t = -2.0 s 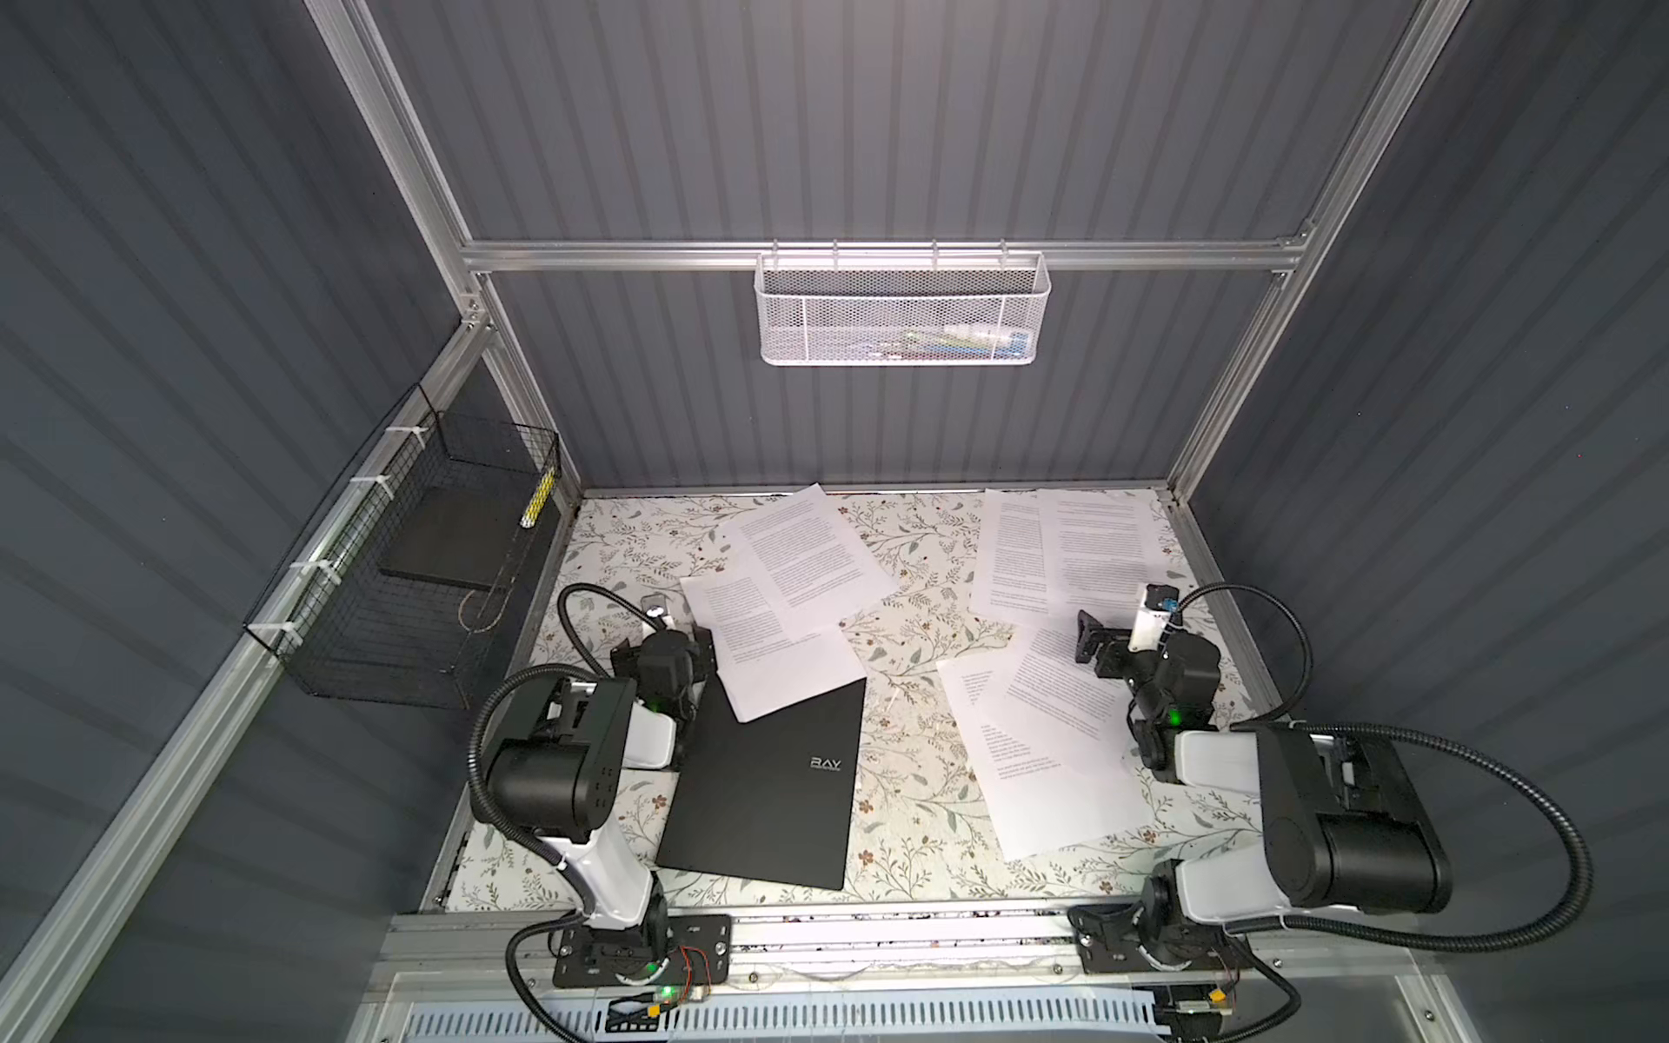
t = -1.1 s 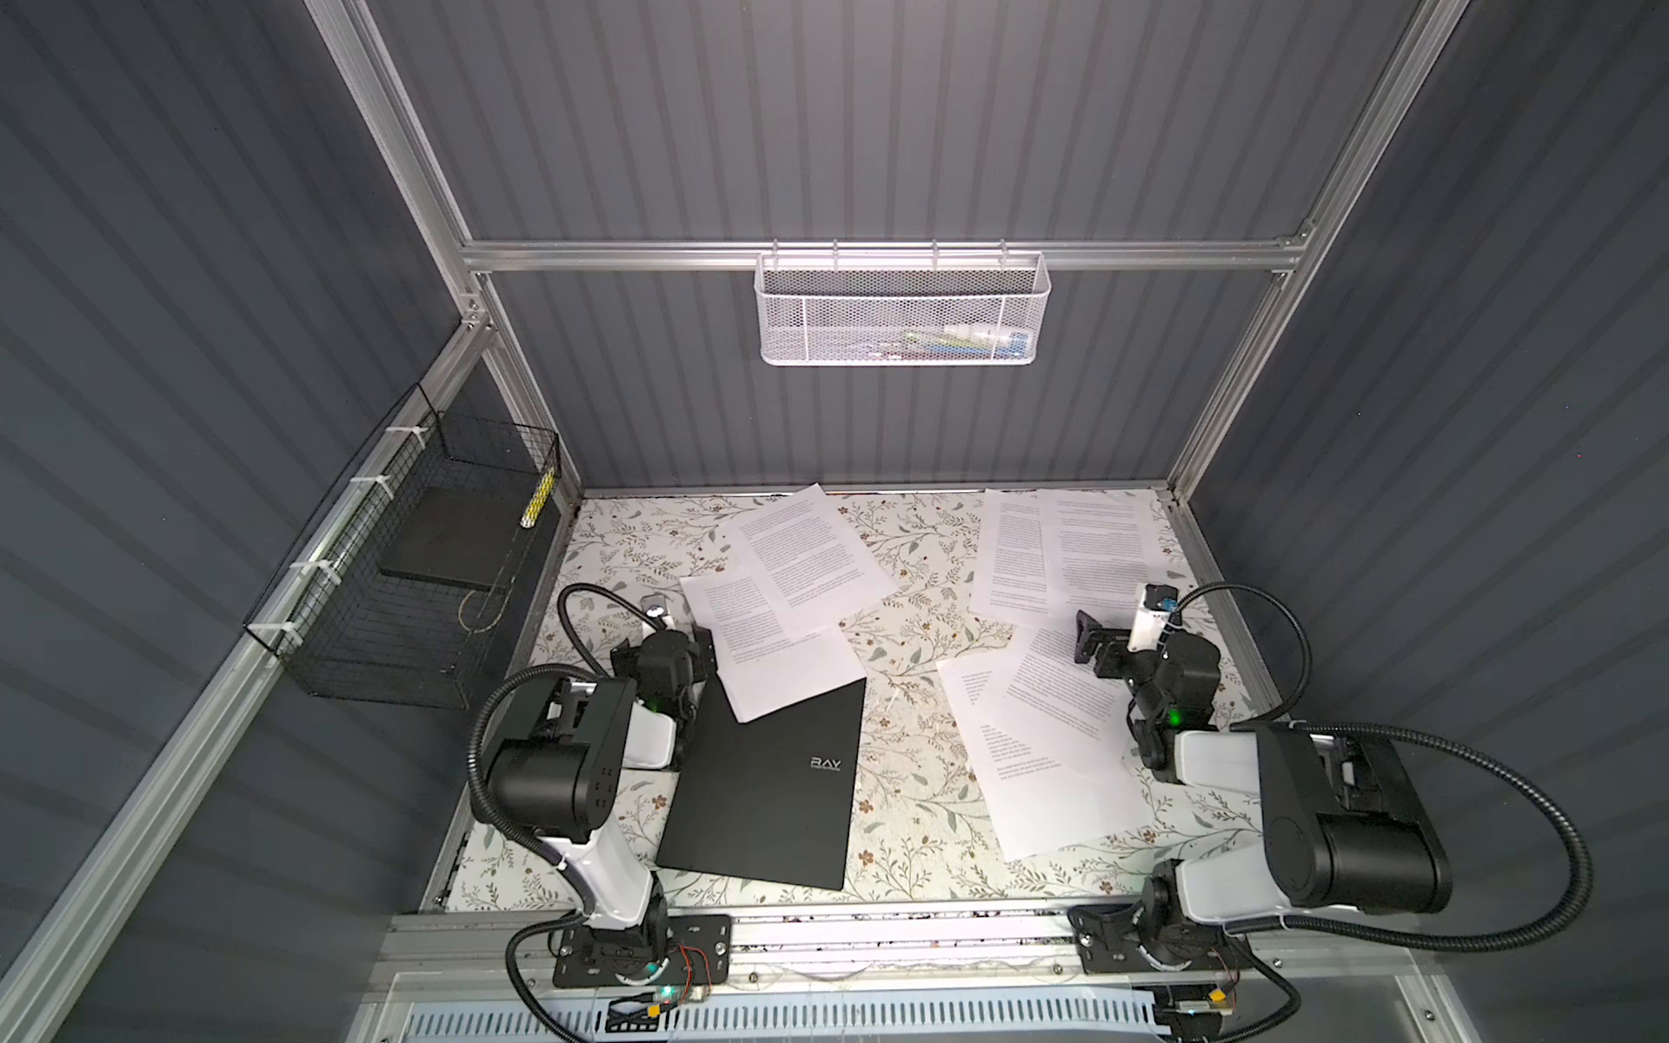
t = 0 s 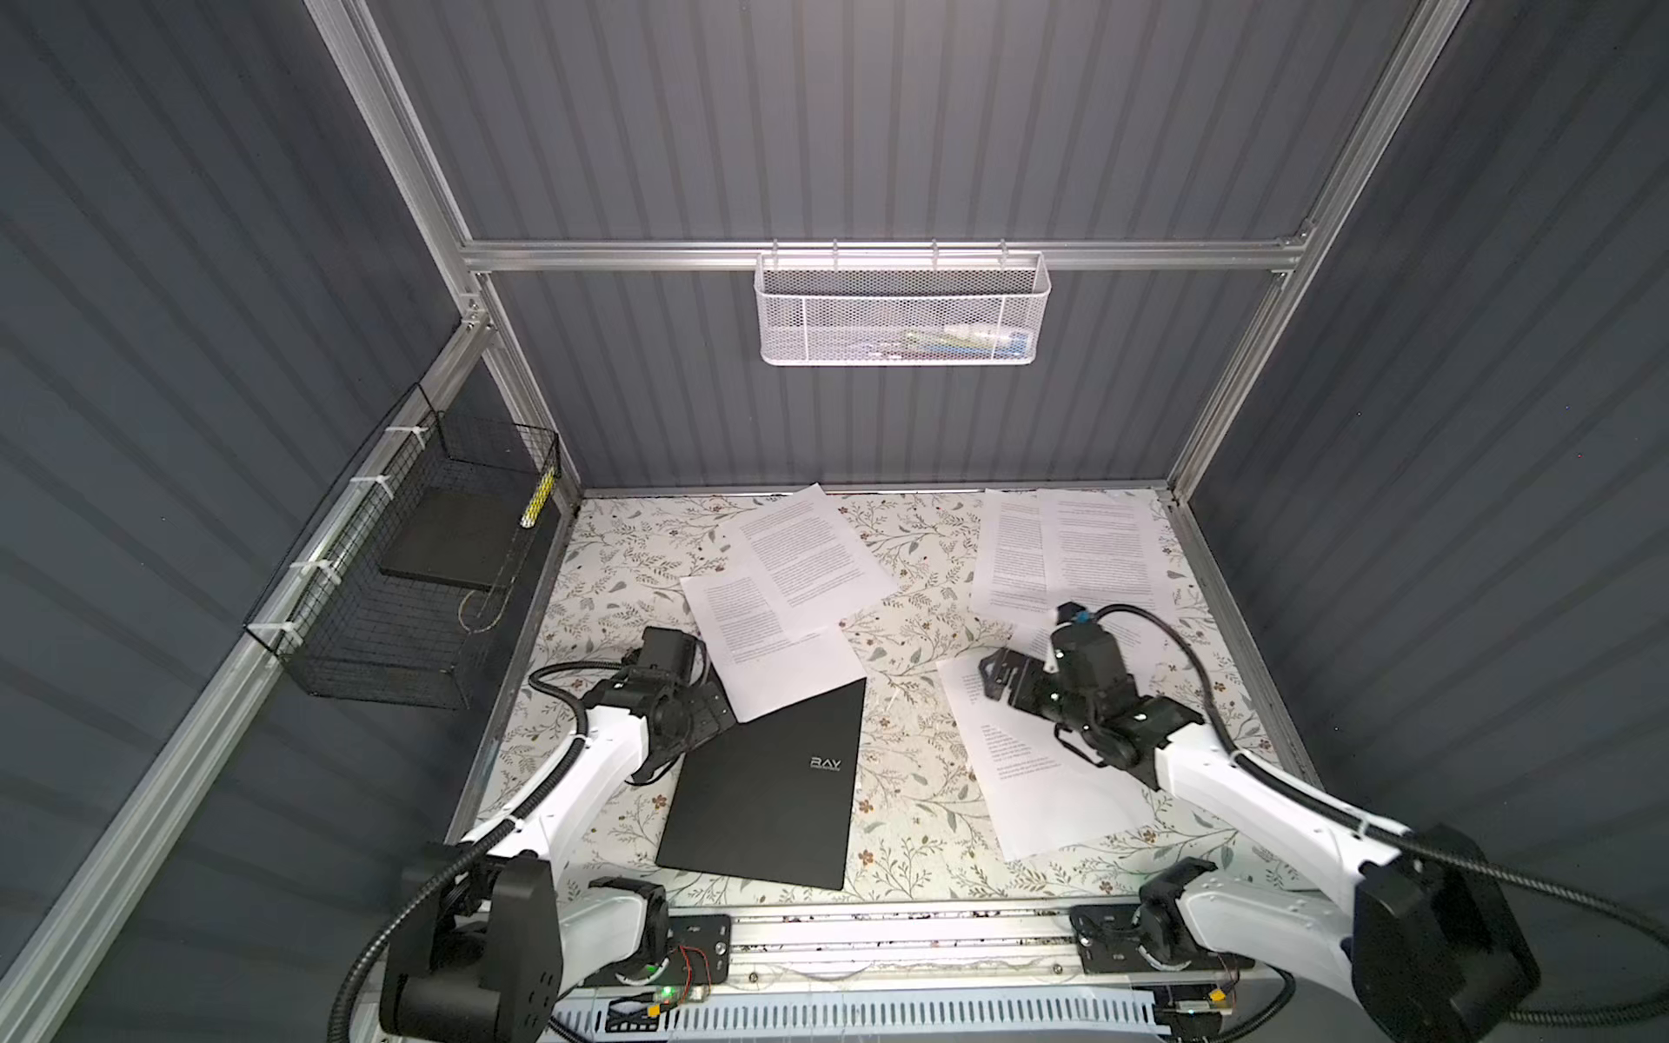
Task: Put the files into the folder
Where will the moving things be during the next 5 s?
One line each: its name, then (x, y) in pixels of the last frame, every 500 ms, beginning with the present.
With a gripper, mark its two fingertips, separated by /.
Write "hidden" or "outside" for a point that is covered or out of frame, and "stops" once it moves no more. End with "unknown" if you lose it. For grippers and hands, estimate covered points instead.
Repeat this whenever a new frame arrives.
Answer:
black folder: (767, 774) (780, 772) (863, 748) (889, 720) (903, 709) (909, 709) (914, 709) stops
printed paper sheet: (772, 634) (775, 631) (816, 605) (827, 586) (835, 579) (839, 579) stops
printed paper sheet: (1040, 746) (1040, 746) (1048, 743) (1059, 732) (1067, 728) (1071, 729) (1076, 730) stops
robot's left gripper: (657, 756)/(717, 719) (702, 760)/(760, 730) (800, 703)/(855, 687) (833, 676)/(885, 658) (847, 670)/(898, 654) (847, 669)/(899, 654) (848, 669)/(899, 654) (851, 667)/(902, 652) (852, 666)/(903, 651) (853, 666)/(903, 651) (863, 656)/(912, 641)
robot's right gripper: (982, 664)/(1037, 684) (892, 719)/(946, 724) (915, 689)/(966, 706) (933, 665)/(981, 687) (915, 653)/(966, 669) (952, 632)/(1006, 648) (963, 626)/(1016, 644) (955, 617)/(1006, 634) (956, 616)/(1007, 632) (956, 618)/(1007, 634) (940, 614)/(987, 633)

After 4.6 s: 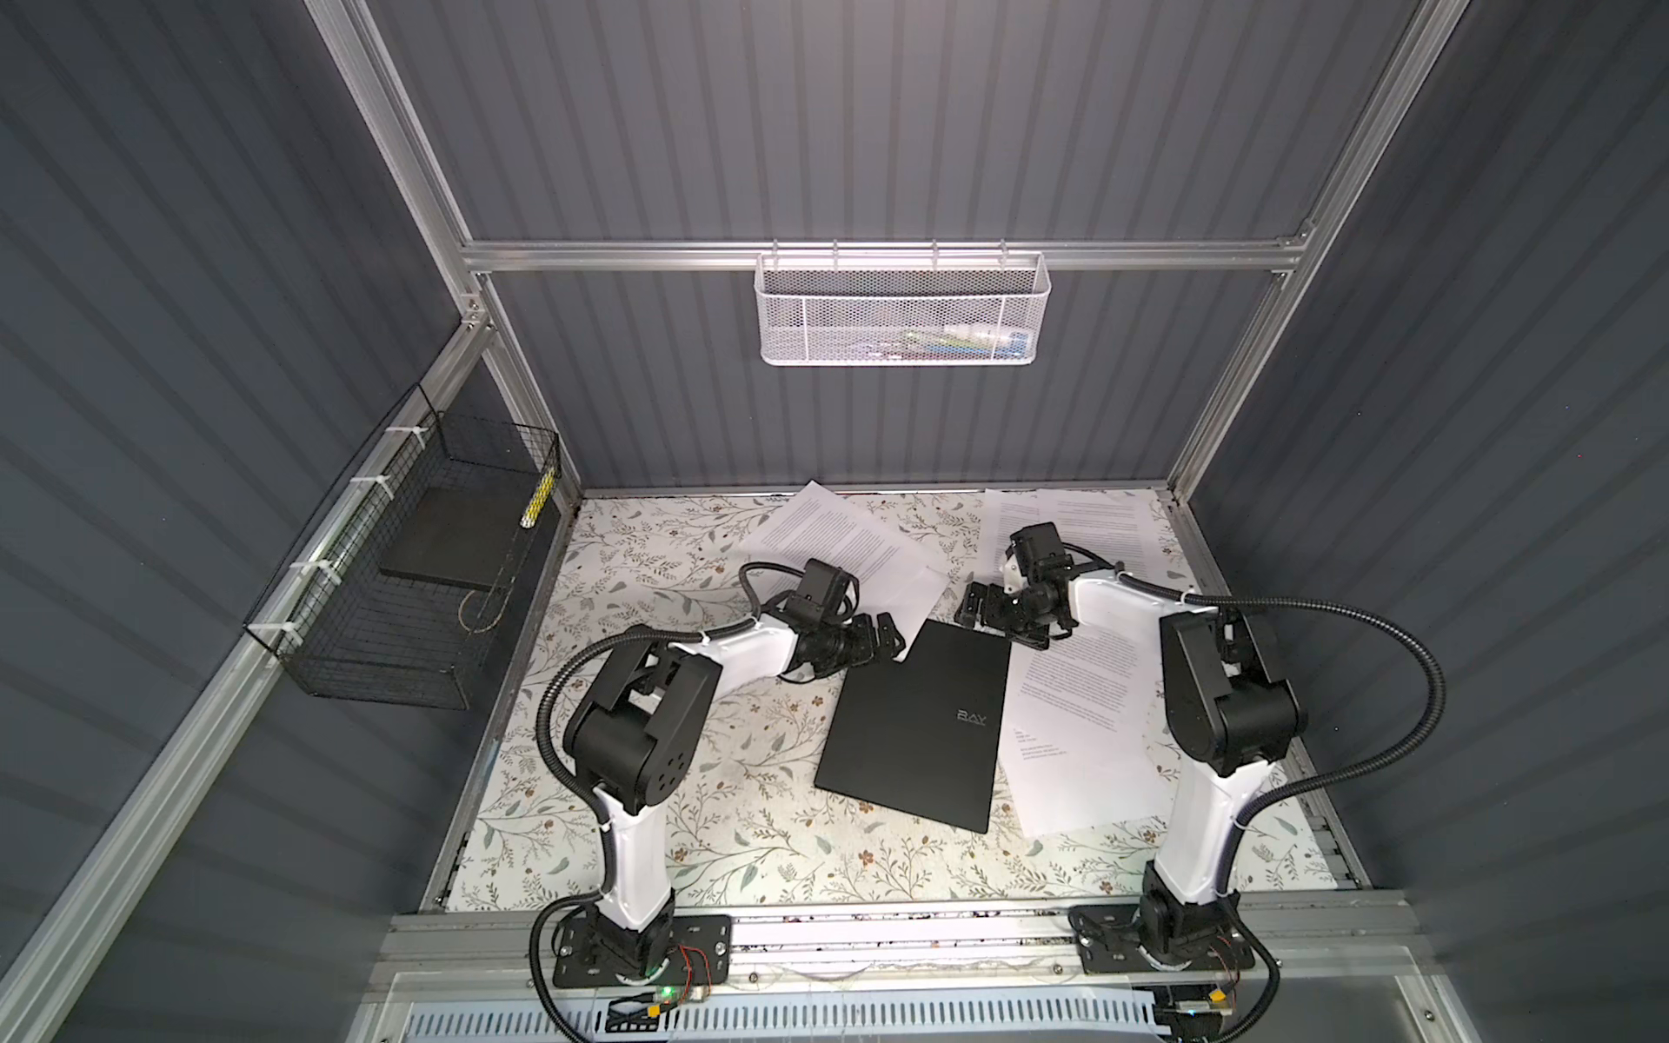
black folder: (921, 714) (922, 718) (923, 722) (938, 703) (958, 678) (977, 654) (980, 648) stops
printed paper sheet: (848, 579) (849, 580) (850, 581) (852, 575) (853, 567) (855, 560) (856, 557) stops
printed paper sheet: (1085, 730) (1085, 730) (1085, 730) (1089, 716) (1094, 699) (1099, 681) stops
printed paper sheet: (1088, 662) (1088, 662) (1088, 662) (1091, 654) (1095, 644) (1100, 633) stops
robot's left gripper: (854, 663)/(905, 648) (863, 655)/(912, 640) (810, 717)/(868, 709) (855, 740)/(907, 728) (890, 682)/(940, 674) (931, 697)/(963, 762) (942, 702)/(950, 765) (949, 691)/(954, 746) (955, 685)/(957, 732) (956, 682)/(960, 730) (959, 673)/(961, 718)
robot's right gripper: (954, 618)/(1005, 635) (940, 612)/(988, 631) (969, 660)/(1019, 686) (962, 681)/(1010, 711) (967, 615)/(1010, 646) (1005, 644)/(1046, 680) (1022, 646)/(1057, 685) (1020, 647)/(1053, 686) (1016, 656)/(1049, 696) stops

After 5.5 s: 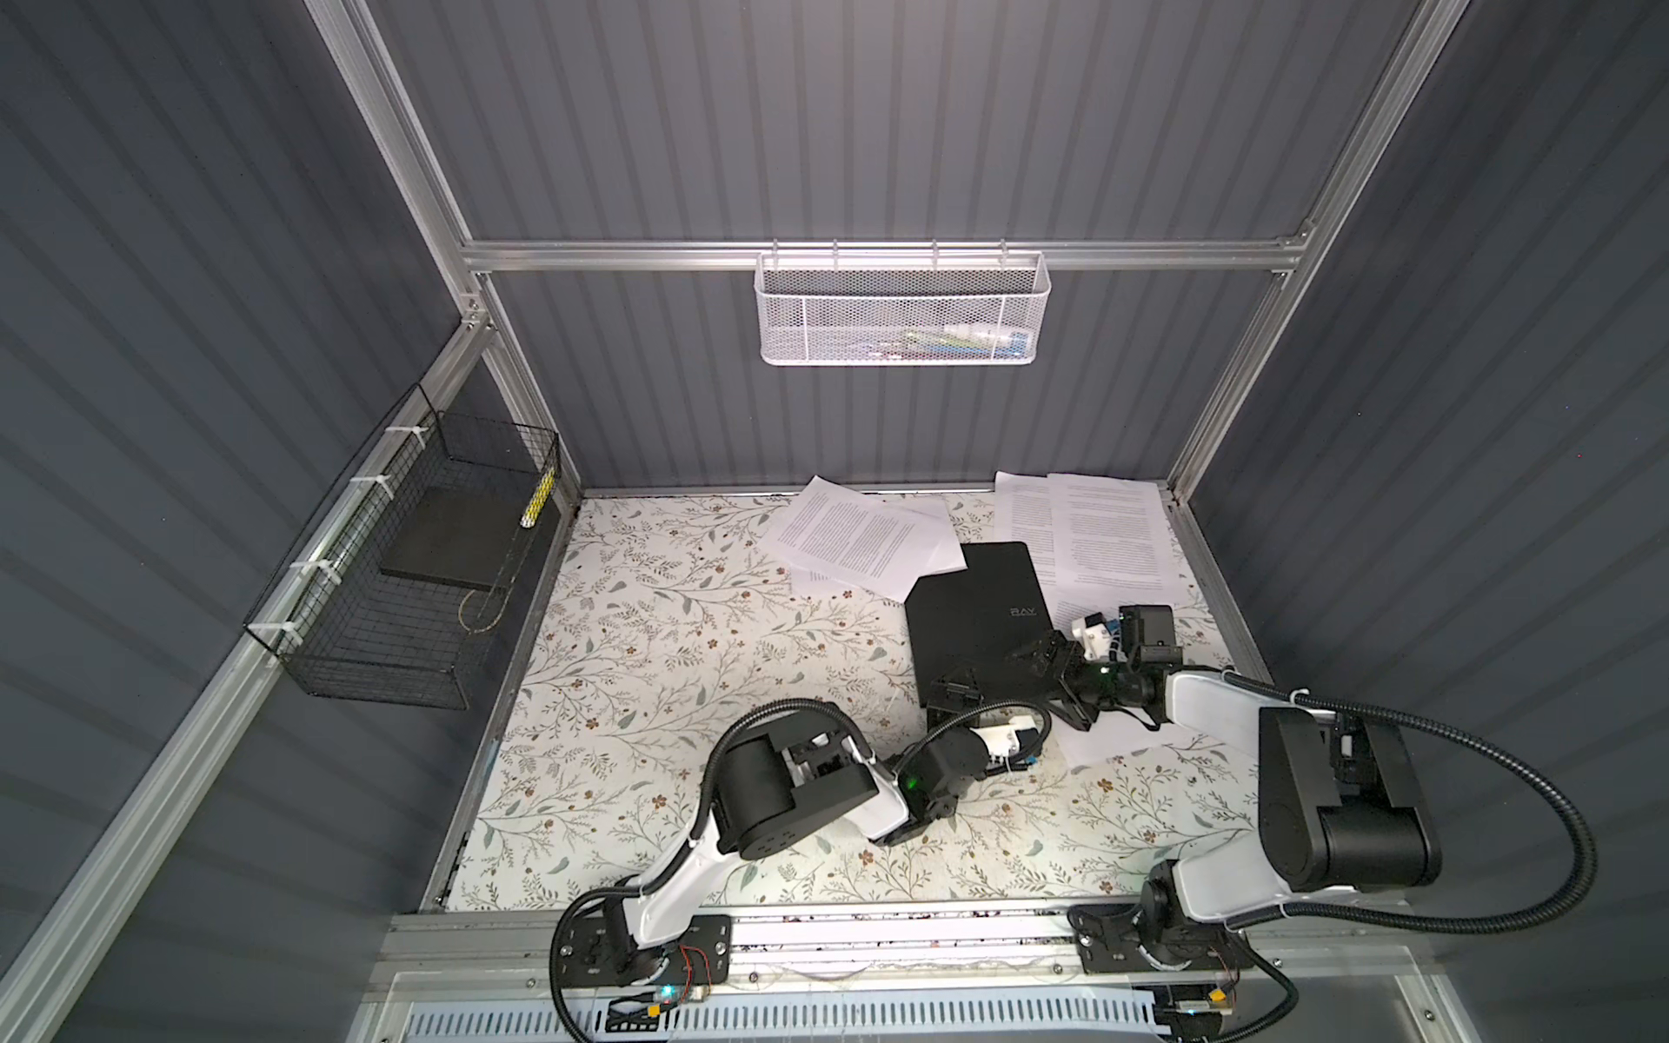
black folder: (986, 628) (981, 618) (974, 618) (968, 618) (965, 624) (977, 626) (965, 634) (947, 644) (941, 656) (941, 660) (921, 669)
robot's left gripper: (964, 660)/(964, 696) (948, 674)/(949, 679) (936, 646)/(937, 647) (923, 675)/(924, 676) (923, 683)/(923, 684) (927, 684)/(930, 688) (906, 633)/(963, 690) (779, 598)/(853, 623) (741, 630)/(798, 609) (744, 624)/(800, 602) (693, 507)/(751, 478)
robot's right gripper: (1008, 658)/(1038, 699) (1019, 638)/(1050, 678) (1043, 624)/(1082, 663) (1028, 581)/(1057, 623) (1012, 573)/(1034, 614) (1011, 586)/(1012, 588) (1044, 578)/(1045, 579) (978, 592)/(980, 593) (935, 612)/(937, 612) (887, 610)/(918, 613) (734, 639)/(780, 640)

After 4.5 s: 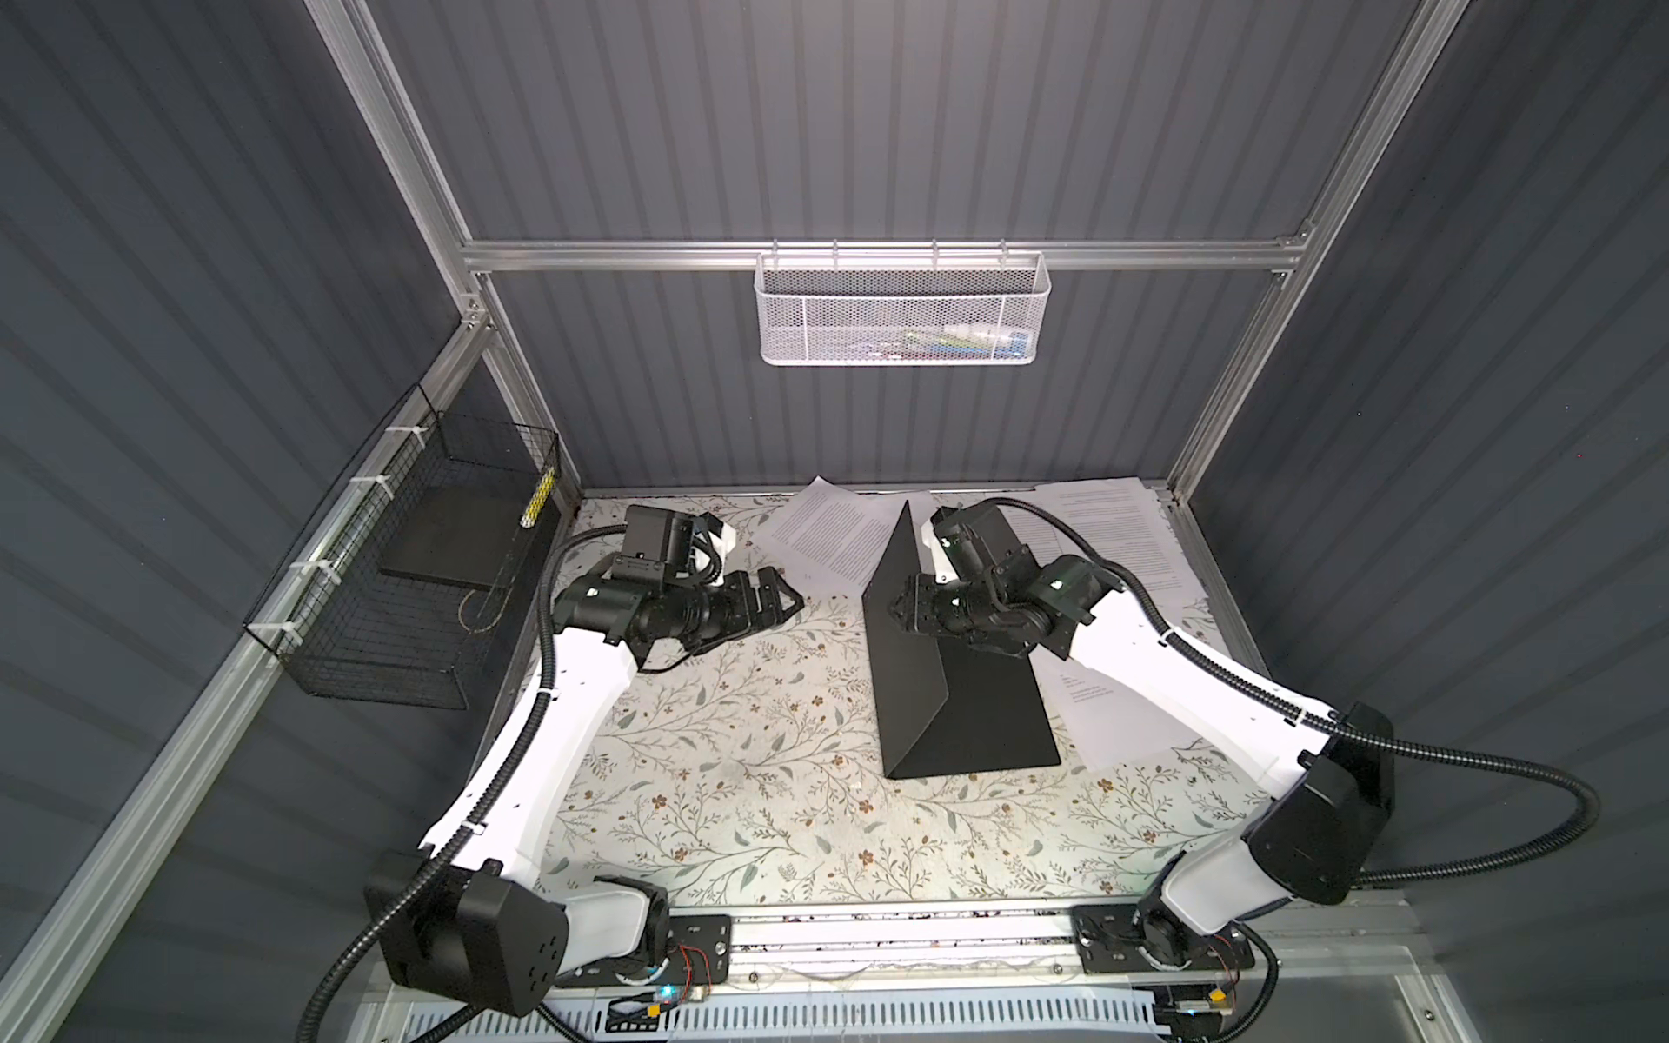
black folder: (941, 660) (921, 669) (900, 679) (879, 688) stops
robot's left gripper: (744, 624)/(800, 602) (693, 507)/(751, 478) (739, 569)/(786, 539) (828, 698)/(868, 668) (827, 723)/(867, 694) (827, 724)/(867, 696) (827, 724)/(866, 697) (819, 723)/(862, 696) (810, 720)/(853, 693) stops
robot's right gripper: (887, 610)/(918, 613) (735, 639)/(780, 640) (837, 636)/(874, 643) (894, 713)/(911, 716) (893, 706)/(903, 710) (889, 704)/(893, 706) (888, 704)/(890, 705) (890, 706)/(891, 707) (893, 704)/(895, 704) (893, 655)/(910, 662) (906, 703)/(945, 716)

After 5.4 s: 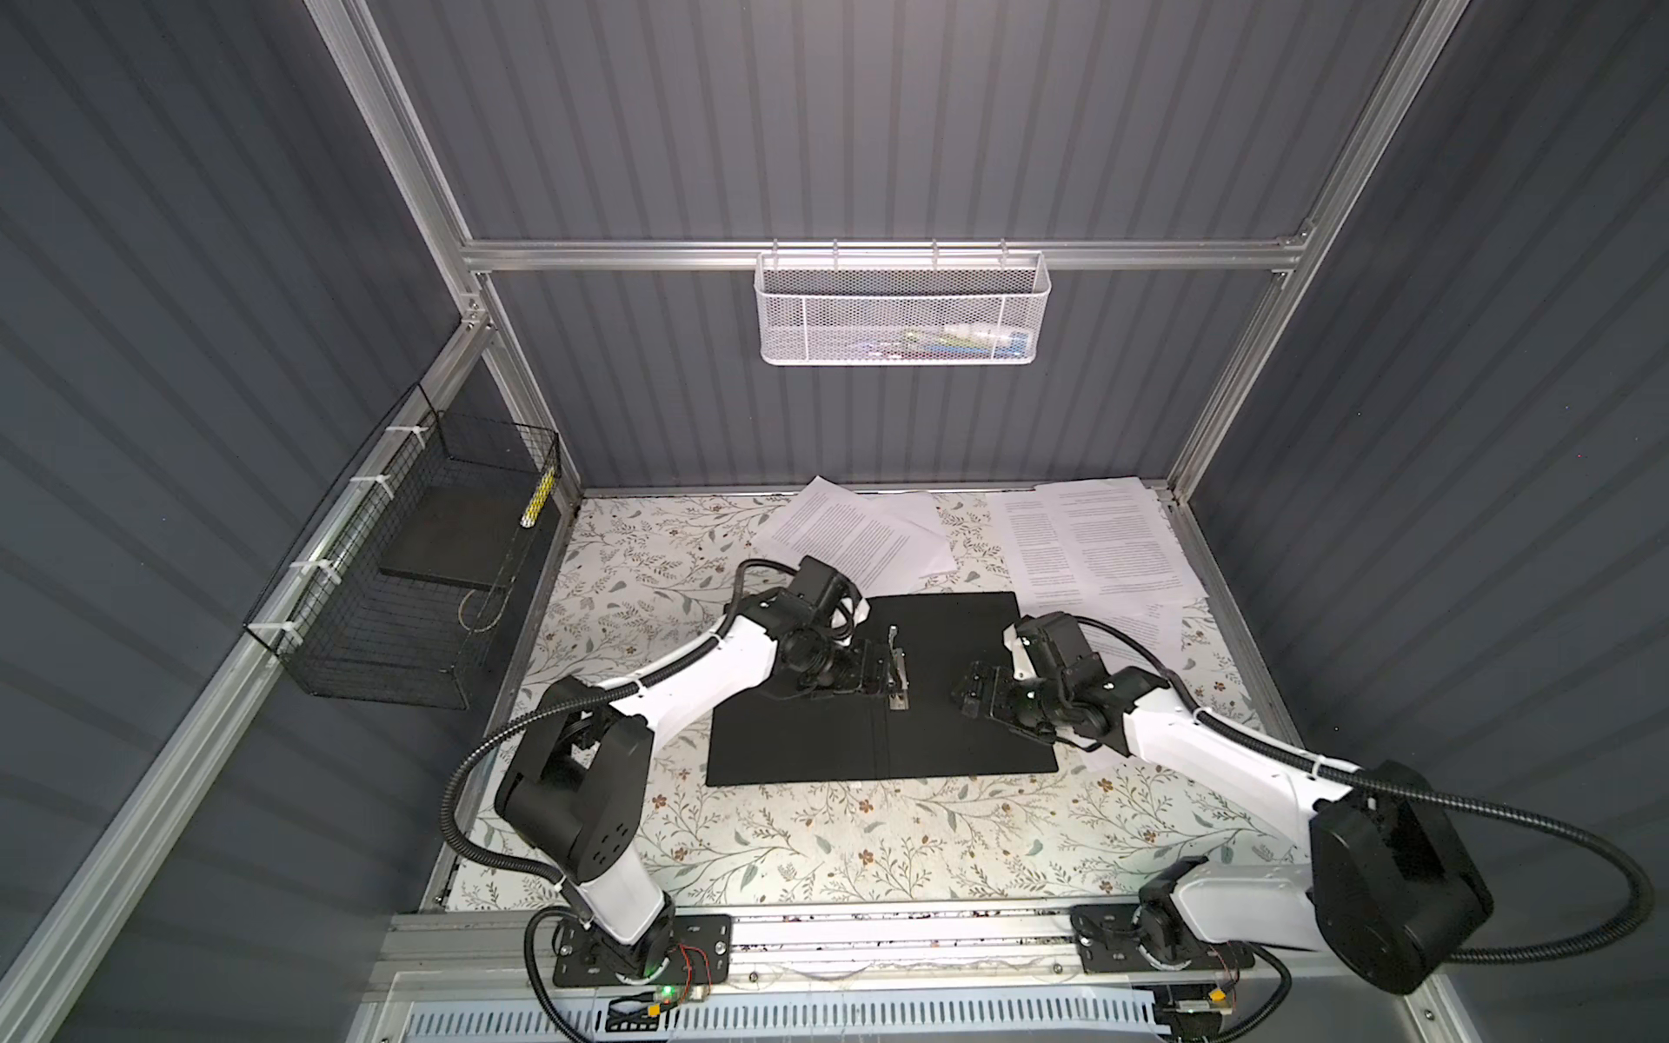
black folder: (879, 686) (881, 686) (881, 686) (881, 686) (878, 687) (868, 690) (807, 698) (758, 714) (748, 724) (761, 708) (762, 706)
robot's left gripper: (847, 689)/(898, 686) (886, 674)/(917, 674) (897, 678)/(921, 678) (899, 679)/(916, 680) (902, 677)/(908, 677) (896, 674)/(901, 674) (844, 659)/(850, 659) (767, 697)/(772, 697) (769, 706)/(775, 706) (786, 690)/(791, 690) (782, 692)/(794, 691)
robot's right gripper: (950, 695)/(1003, 715) (992, 674)/(1043, 693) (997, 699)/(1044, 720) (996, 704)/(1041, 727) (996, 706)/(1041, 730) (992, 710)/(1035, 733) (981, 716)/(1024, 743) (998, 683)/(1044, 710) (1050, 689)/(1099, 727) (1063, 701)/(1112, 744) (1051, 706)/(1098, 750)

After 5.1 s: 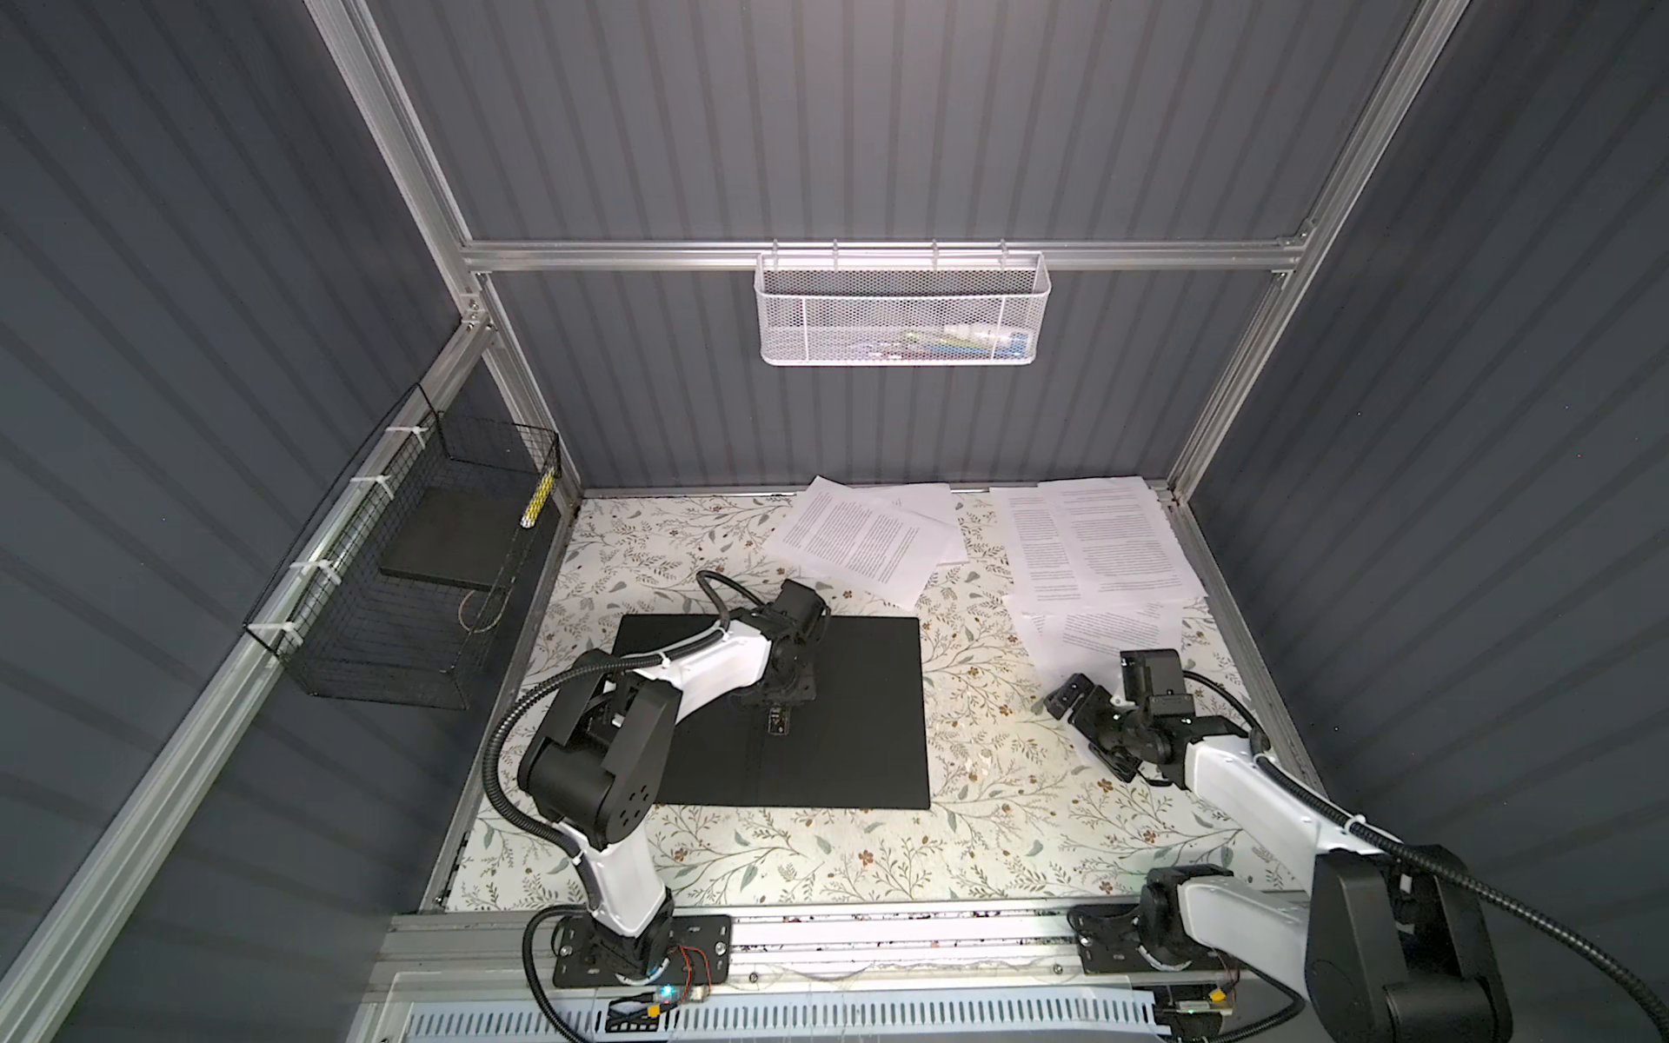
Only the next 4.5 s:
printed paper sheet: (1111, 686) (1084, 679) (1052, 683) (1040, 690) (1040, 696) (1012, 720) (1001, 733) (996, 733) stops
robot's left gripper: (778, 695)/(792, 694) (753, 682)/(799, 675) (786, 658)/(846, 650) (930, 700)/(987, 711) (1007, 740)/(1062, 760) (974, 779)/(1025, 803) (960, 796)/(1010, 822) stops
robot's right gripper: (1048, 701)/(1094, 746) (996, 694)/(1041, 734) (935, 704)/(975, 741) (1048, 670)/(1088, 716) (1081, 686)/(1118, 736) (1066, 691)/(1102, 741) (1050, 660)/(1091, 704) (1021, 661)/(1071, 697) (1006, 675)/(1051, 712) (1006, 711)/(1047, 751)

